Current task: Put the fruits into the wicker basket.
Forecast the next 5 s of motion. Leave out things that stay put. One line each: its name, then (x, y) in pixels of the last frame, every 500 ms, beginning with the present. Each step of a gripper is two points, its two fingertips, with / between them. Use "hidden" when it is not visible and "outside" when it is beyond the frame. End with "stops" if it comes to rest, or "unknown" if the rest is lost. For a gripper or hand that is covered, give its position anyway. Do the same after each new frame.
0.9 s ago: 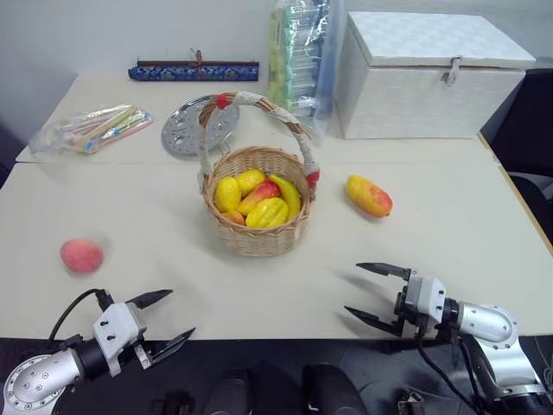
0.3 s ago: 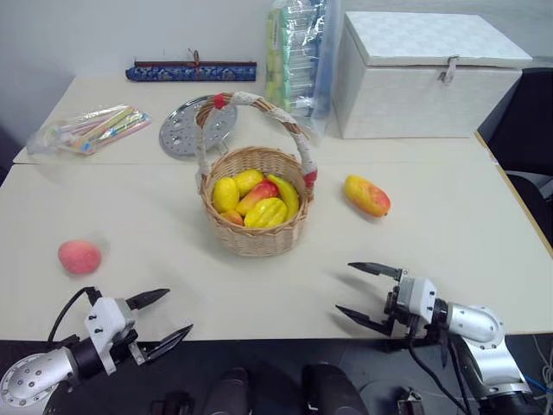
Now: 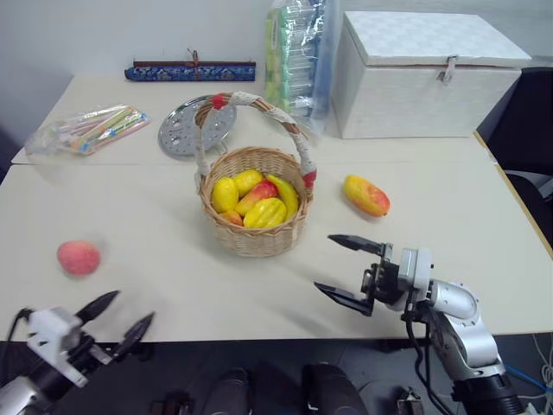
pink peach: (79, 258) (87, 251) (72, 263) (144, 233) (217, 203) (239, 193) (239, 196) (241, 198) (240, 196) (239, 193) (235, 193)
yellow-red mango: (366, 195) (374, 198) (362, 195) (365, 195) (367, 195) (363, 193) (360, 189) (356, 188) (298, 200) (254, 208) (252, 207)
left gripper: (120, 290)/(156, 312) outside (42, 240)/(84, 237) (124, 210)/(157, 222) (207, 181)/(231, 207) (224, 168)/(244, 210) (217, 182)/(233, 229) (210, 195)/(222, 245) (193, 203)/(209, 247) (181, 210)/(200, 251) (181, 204)/(199, 246)
right gripper: (327, 236)/(314, 283) (305, 213)/(289, 271) (300, 211)/(286, 271) (331, 211)/(312, 261) (362, 211)/(337, 251) (393, 199)/(368, 230) (376, 191)/(360, 216) (364, 188)/(354, 208) (320, 197)/(307, 221) (289, 210)/(278, 238) (328, 176)/(319, 206)

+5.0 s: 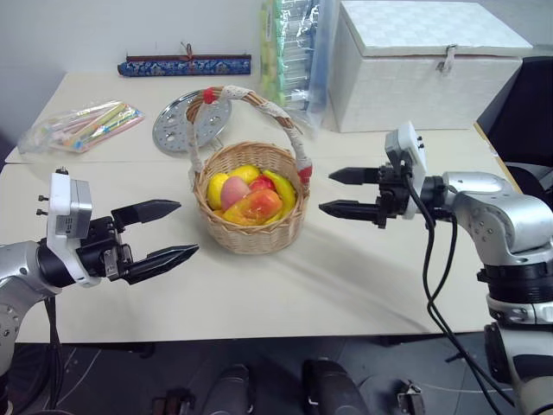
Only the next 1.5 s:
pink peach: (235, 193) (238, 194) (294, 169) (360, 153)
yellow-red mango: (252, 207) (253, 210) (303, 190) (355, 170)
wicker basket: (251, 184) (254, 187) (315, 168) (374, 156)
left gripper: (181, 204)/(199, 246) (183, 203)/(202, 244) (198, 199)/(213, 238) (201, 198)/(215, 235)
right gripper: (328, 176)/(319, 206) (297, 172)/(294, 185) (361, 159)/(356, 168) (410, 154)/(399, 162)

